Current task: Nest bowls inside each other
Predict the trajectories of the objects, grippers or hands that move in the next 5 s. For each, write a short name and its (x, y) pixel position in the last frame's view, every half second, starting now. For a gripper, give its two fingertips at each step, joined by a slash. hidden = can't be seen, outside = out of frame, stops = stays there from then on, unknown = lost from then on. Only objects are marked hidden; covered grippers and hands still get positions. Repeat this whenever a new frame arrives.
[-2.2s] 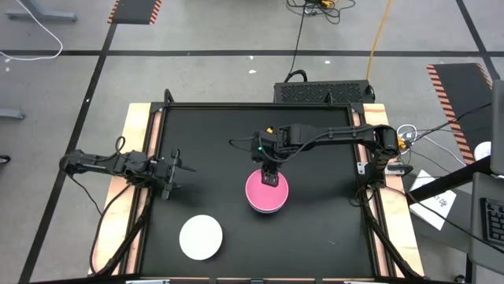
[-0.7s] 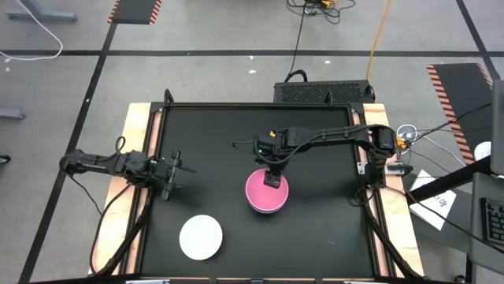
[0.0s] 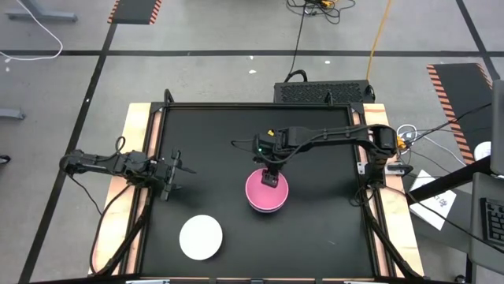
left gripper: (196, 173)/(184, 187) (197, 174)/(185, 188) (197, 174)/(185, 188) (195, 175)/(183, 189) (193, 178)/(180, 192) (194, 178)/(180, 192) (194, 176)/(181, 190) (192, 173)/(181, 188) (192, 180)/(184, 194) (200, 201)/(194, 214) (204, 212)/(197, 223)
right gripper: (260, 166)/(263, 174) (260, 165)/(263, 174) (262, 160)/(266, 173) (284, 160)/(287, 171) (307, 167)/(309, 177) (308, 171)/(310, 180) (309, 170)/(312, 180) (312, 168)/(315, 179) stops

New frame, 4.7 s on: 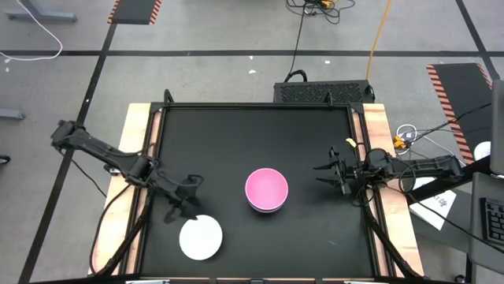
white bowl: (201, 237) (201, 237) (201, 237) (201, 237) (201, 236) (205, 232) (214, 218) (234, 202) (256, 192) (265, 188) (264, 189)
left gripper: (203, 208)/(197, 220) (204, 214)/(198, 224) (205, 214)/(200, 223) (205, 213)/(202, 222) (208, 214)/(205, 220) (214, 212)/(213, 215) (223, 197)/(222, 200) (243, 180)/(242, 183) (266, 171)/(265, 175) (274, 169)/(272, 172) (272, 171)/(270, 175)

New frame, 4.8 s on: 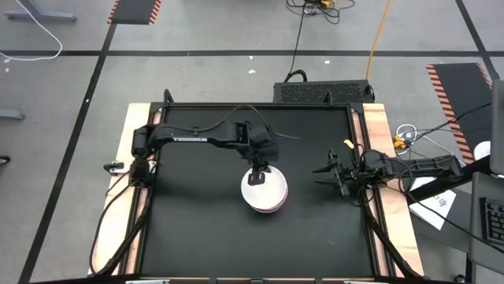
pink bowl: (267, 189) (267, 194) (266, 198) (264, 199) (263, 197) (263, 196) (263, 195) (259, 198) stops
pale lavender bowl: (267, 193) (267, 198) (266, 201) (264, 201) (263, 199) (263, 197) (263, 198) (259, 201) stops
left gripper: (272, 170)/(270, 173) (272, 175)/(271, 178) (272, 178)/(270, 182) (270, 179)/(268, 182) (271, 179)/(268, 184) (272, 178)/(269, 187) (275, 174)/(272, 182) (270, 175)/(267, 183) (269, 177)/(266, 187) (269, 176)/(266, 184) (268, 176)/(266, 179)

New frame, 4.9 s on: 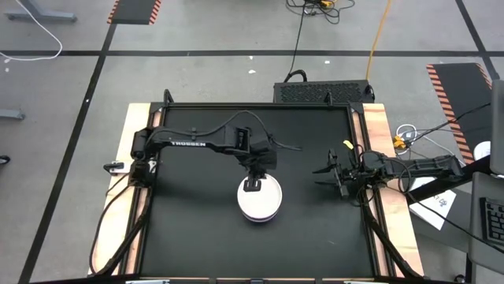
left gripper: (268, 176)/(266, 179) (267, 178)/(265, 181) (266, 180)/(265, 183) (267, 182)/(265, 185) (268, 182)/(265, 189) (269, 177)/(264, 189) (256, 167)/(251, 182) (226, 159)/(222, 173) (205, 157)/(204, 167) (197, 159)/(197, 168) (195, 163)/(195, 172)
right gripper: (312, 172)/(314, 182) (312, 172)/(314, 182) (312, 172)/(314, 182) (312, 172)/(314, 182) (312, 172)/(314, 182) (312, 172)/(314, 182) (312, 171)/(315, 181) (314, 167)/(317, 177) (315, 163)/(317, 173) stops

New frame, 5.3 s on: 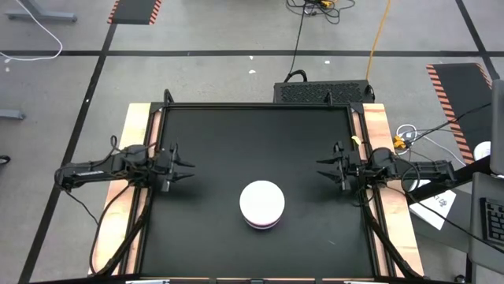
left gripper: (195, 166)/(194, 174) (197, 170)/(196, 178) (198, 173)/(195, 180) (199, 174)/(193, 181) (203, 165)/(201, 174) (201, 164)/(199, 173) (201, 164)/(199, 172) (200, 167)/(199, 174) (198, 172)/(198, 174) (197, 175)/(196, 177) (197, 177)/(197, 178)
right gripper: (317, 162)/(317, 171) (316, 162)/(317, 171) (317, 157)/(317, 166) (318, 148)/(317, 159) (316, 151)/(316, 161) (316, 151)/(315, 160) (316, 151)/(315, 158) (315, 157)/(315, 161) (316, 160)/(316, 162) (318, 172)/(318, 174) (317, 175)/(317, 177)

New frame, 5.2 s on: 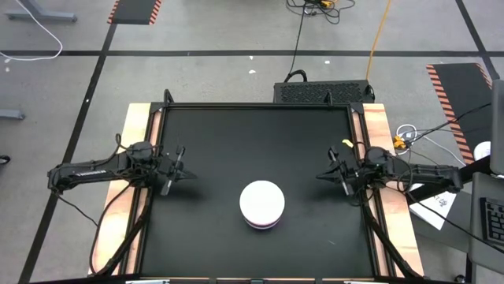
left gripper: (198, 177)/(197, 178) (196, 181)/(195, 182) (199, 174)/(198, 176) (194, 163)/(194, 164) (194, 167)/(194, 169) stops
right gripper: (316, 176)/(316, 177) (316, 180)/(316, 181) (317, 185)/(317, 186) (317, 184)/(317, 185) (322, 184)/(322, 185) (327, 175)/(327, 177) (325, 171)/(325, 172) (319, 167)/(319, 168) stops

